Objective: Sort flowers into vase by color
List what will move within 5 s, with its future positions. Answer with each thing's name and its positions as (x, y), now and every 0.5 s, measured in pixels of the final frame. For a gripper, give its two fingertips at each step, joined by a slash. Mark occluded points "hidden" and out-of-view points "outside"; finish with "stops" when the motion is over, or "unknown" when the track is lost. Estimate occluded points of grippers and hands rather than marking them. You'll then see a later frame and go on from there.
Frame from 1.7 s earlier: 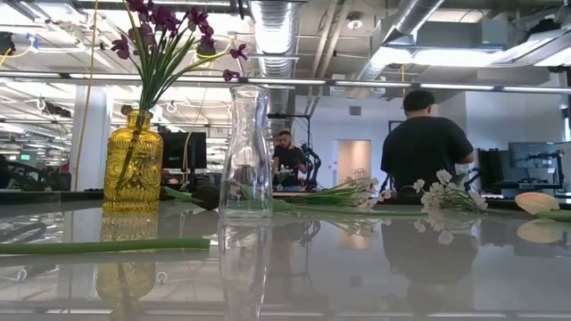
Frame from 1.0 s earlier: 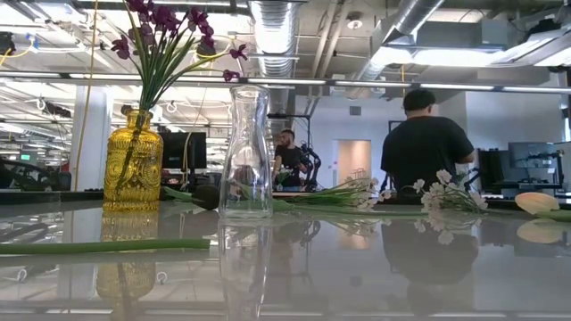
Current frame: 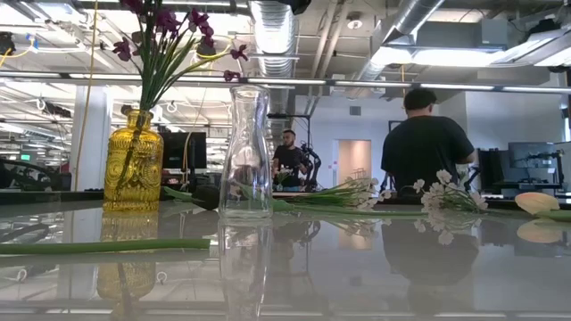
yellow glass vase: (133, 163) (133, 163) (132, 163) (131, 163) (130, 163) (124, 163) stops
purple flower bunch: (161, 73) (161, 75) (160, 74) (159, 74) (158, 73) (145, 72) (136, 71) stops
purple flower bunch: (148, 27) (150, 34) (150, 38) (149, 40) (149, 42) (147, 47) (141, 50) (135, 53) (137, 61) (141, 65) (141, 65)
robot's left gripper: outside (171, 7)/(171, 7) (173, 11)/(173, 11) (170, 3)/(170, 3) (166, 20)/(166, 20) (163, 54)/(163, 54) (161, 51)/(161, 51) (151, 60)/(151, 60) (146, 79)/(146, 79) (146, 82)/(147, 78) (141, 70)/(139, 63)
robot's right gripper: outside outside outside outside outside outside outside/(235, 1) outside/(235, 1) outside/(235, 2) outside/(238, 7) outside/(254, 14)

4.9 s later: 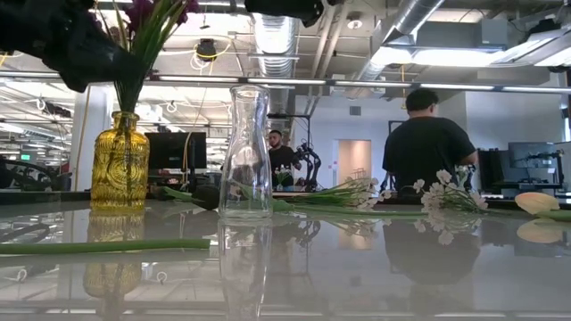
dark purple tulip: (299, 205) (299, 205) (299, 205) (299, 205) (299, 205) (299, 205) (299, 205) (299, 205) (327, 146) (319, 69) hidden
robot's left gripper: (144, 70)/(143, 64) (123, 75)/(118, 69) (97, 89)/(89, 82) (49, 122)/(39, 115) (51, 122)/(40, 115) (51, 122)/(40, 116) (52, 122)/(41, 116) (41, 122)/(27, 115) (49, 66)/(27, 52) outside outside
robot's right gripper: outside/(249, 9) (271, 14)/(268, 33) (293, 52)/(289, 66) (287, 100)/(291, 108) (275, 174)/(282, 176) (296, 208)/(303, 208) (297, 203)/(302, 203) (313, 223)/(315, 222) (327, 140)/(327, 140) outside outside

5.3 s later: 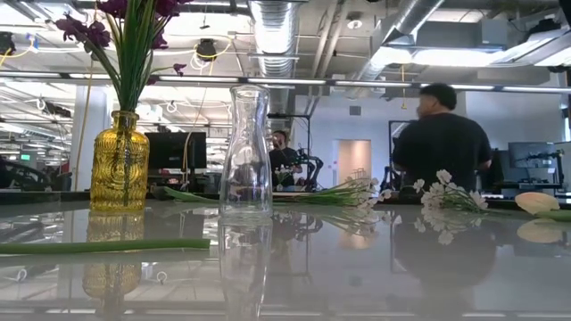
dark purple tulip: hidden hidden hidden hidden hidden hidden (44, 18) (76, 27) (93, 34) (94, 36) (95, 38)
robot's left gripper: outside outside outside outside outside outside outside outside outside (103, 7)/(103, 7) (106, 6)/(106, 6)

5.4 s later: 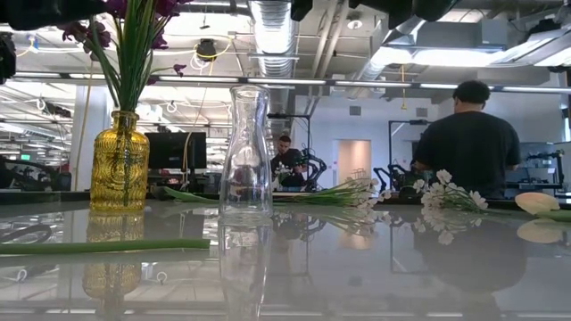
purple flower bunch: (136, 66) (136, 66) (136, 66) (136, 66) (137, 66) (138, 66) (140, 66) (144, 69) stops
dark purple tulip: (96, 40) (96, 42) (95, 43) (111, 43) (111, 44) (111, 44) (114, 47) (120, 53) (126, 59) (127, 67) (127, 71)
robot's left gripper: (98, 5)/(98, 5) (97, 9)/(97, 9) (95, 11)/(95, 11) (113, 15)/(113, 15) (120, 26)/(120, 26) (118, 9)/(118, 9) (121, 17)/(121, 17) (134, 39)/(134, 39) (135, 53)/(135, 53) (132, 76)/(132, 76) (129, 84)/(129, 84)

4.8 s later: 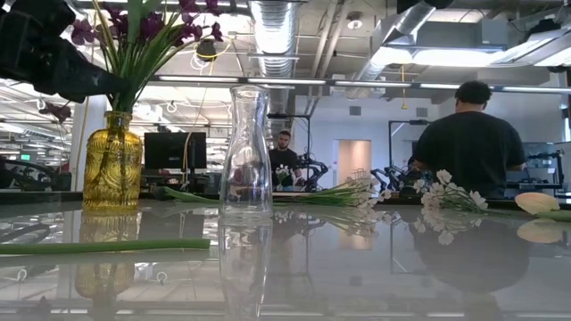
dark purple tulip: (128, 71) (127, 70) (123, 67) (110, 63) (101, 62) stops
robot's left gripper: (129, 85)/(129, 85) (129, 85)/(125, 83) (130, 71)/(124, 68) (118, 75)/(108, 72) (90, 84)/(76, 73) outside outside outside outside outside (202, 4)/(200, 0)
robot's right gripper: outside outside outside outside outside outside (276, 8)/(269, 36) (277, 68)/(278, 84) (263, 154)/(269, 162) (279, 187)/(285, 188) (281, 189)/(287, 189)

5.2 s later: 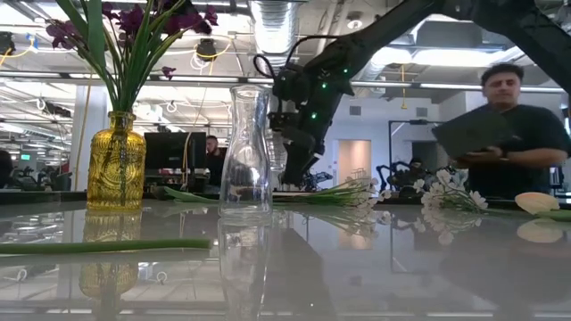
dark purple tulip: (212, 198) (212, 198) (212, 198) (212, 198) (214, 187) (224, 104) (228, 56) (228, 30) (227, 4) stops
robot's left gripper: (209, 34)/(210, 32) (224, 125)/(223, 125) (217, 173)/(212, 173) (207, 198)/(201, 199) (199, 199)/(199, 199) (233, 115)/(233, 115) (233, 8)/(233, 8) outside outside outside outside
robot's right gripper: (283, 181)/(288, 181) (296, 168)/(299, 170) (318, 178)/(318, 179) (330, 138)/(330, 142) (339, 119)/(339, 126) (343, 114)/(343, 119) (300, 72)/(297, 63) outside outside outside outside

